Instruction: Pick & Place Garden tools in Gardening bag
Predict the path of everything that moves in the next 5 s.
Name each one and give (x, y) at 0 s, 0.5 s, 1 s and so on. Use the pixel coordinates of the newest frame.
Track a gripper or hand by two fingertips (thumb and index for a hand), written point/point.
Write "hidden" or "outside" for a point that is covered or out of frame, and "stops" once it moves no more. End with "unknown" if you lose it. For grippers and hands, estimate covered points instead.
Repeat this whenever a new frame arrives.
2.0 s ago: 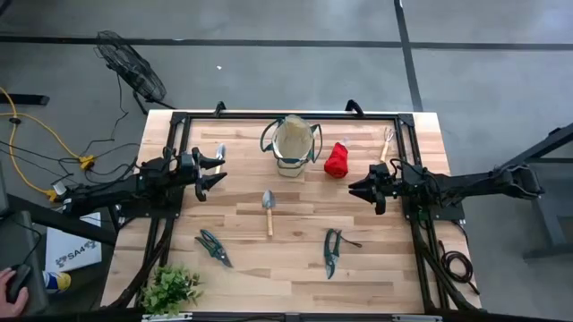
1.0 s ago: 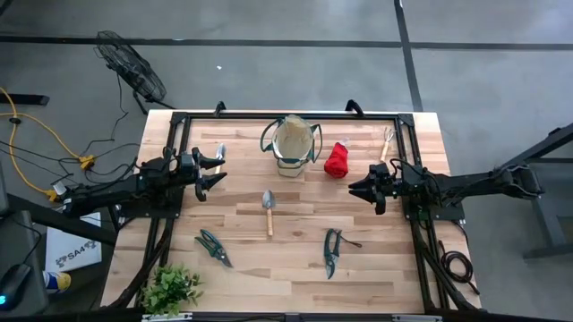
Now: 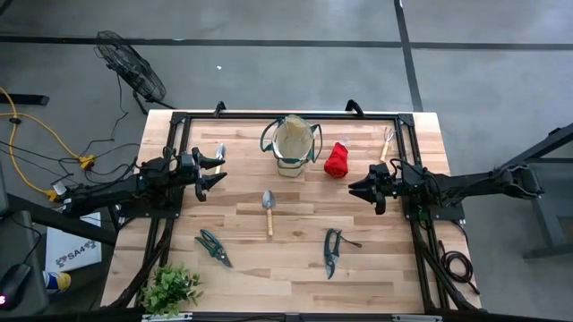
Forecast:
robot's right gripper: (348, 191)/(348, 187) (348, 191)/(348, 187) (348, 191)/(348, 188) (348, 188)/(349, 187) (355, 167)/(359, 167) (357, 164)/(362, 165) (353, 181)/(358, 181) (351, 203)/(352, 198) (353, 239)/(352, 233) (340, 244)/(345, 243) (339, 255)/(344, 254)

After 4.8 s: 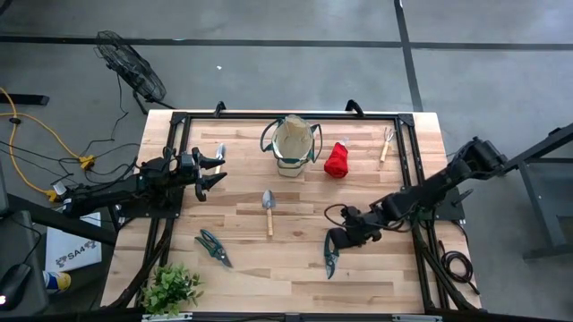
green pruning shears with strap: (332, 252) (332, 252) (332, 252) (333, 253) (334, 254) (335, 256) (330, 253) (316, 238) (303, 210) (296, 179) (298, 159)
robot's right gripper: (337, 248)/(342, 247) (338, 264)/(343, 263) (333, 251)/(339, 250) (335, 241)/(341, 240) (334, 239)/(340, 238) (337, 239)/(340, 239) (334, 235)/(336, 235) (310, 225)/(312, 224) (292, 201)/(293, 200) (291, 177)/(292, 175) (299, 146)/(301, 145)

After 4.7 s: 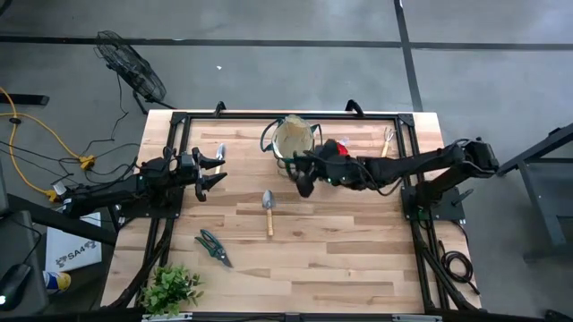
green pruning shears with strap: (295, 166) (300, 155) (301, 159) (288, 157) (290, 152) (289, 149) (288, 147) stops
robot's right gripper: (294, 160)/(295, 158) (304, 143)/(305, 142) (304, 150)/(306, 149) (291, 147)/(293, 147) (293, 143)/(296, 142) (292, 141)/(294, 140) (291, 139)/(294, 138) stops

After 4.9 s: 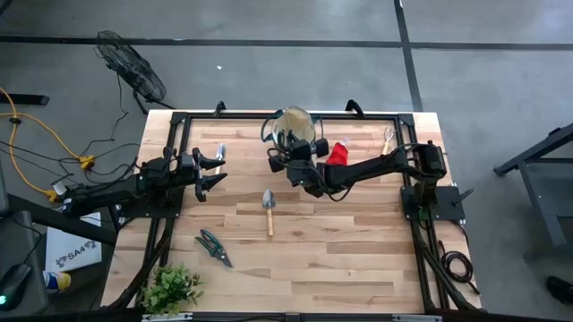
robot's right gripper: (289, 135)/(291, 134) (293, 135)/(295, 134) (298, 131)/(300, 131) (300, 127)/(302, 127) (299, 129)/(301, 129) (298, 126)/(304, 125) (297, 122)/(305, 122) (296, 119)/(301, 118) (297, 113)/(298, 113) stops

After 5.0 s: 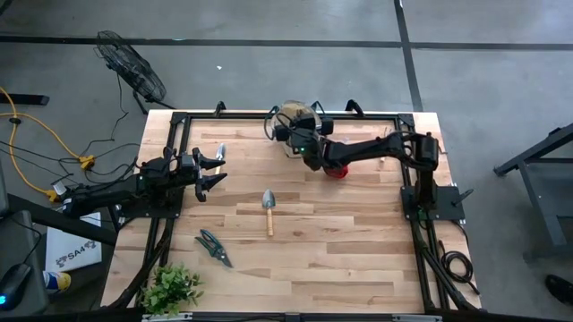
robot's right gripper: (299, 110)/(300, 109) (298, 114)/(299, 114) (298, 115)/(300, 114) (297, 111)/(303, 110) (300, 122)/(311, 118) (315, 159)/(325, 155) (339, 161)/(348, 159) (357, 145)/(367, 145) (364, 142)/(374, 145) (367, 137)/(377, 140) (375, 141)/(384, 142)

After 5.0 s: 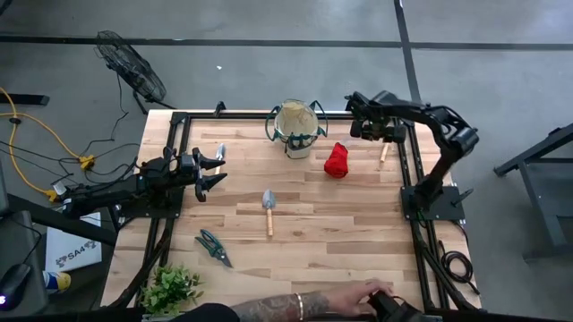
small wooden-handled rake: (386, 145) (386, 145) (386, 145) (386, 145) (386, 145) (385, 145) (385, 145) (375, 153) (363, 158) (358, 135) (341, 121)
human hand: (375, 311)/(392, 293) (378, 304)/(394, 287) (380, 300)/(395, 283) (380, 301)/(394, 285) (380, 302)/(394, 287) (379, 303)/(393, 287) (376, 305)/(390, 289) (368, 314)/(381, 305) (364, 320)/(376, 319) outside outside
robot's right gripper: (375, 141)/(384, 142) (381, 145)/(390, 146) (378, 148)/(389, 149) (378, 150)/(389, 151) (381, 159)/(392, 160) (379, 159)/(388, 159) (380, 159)/(382, 159) (368, 173)/(371, 172) (367, 172)/(369, 171) (366, 156)/(368, 155) (342, 140)/(344, 139)

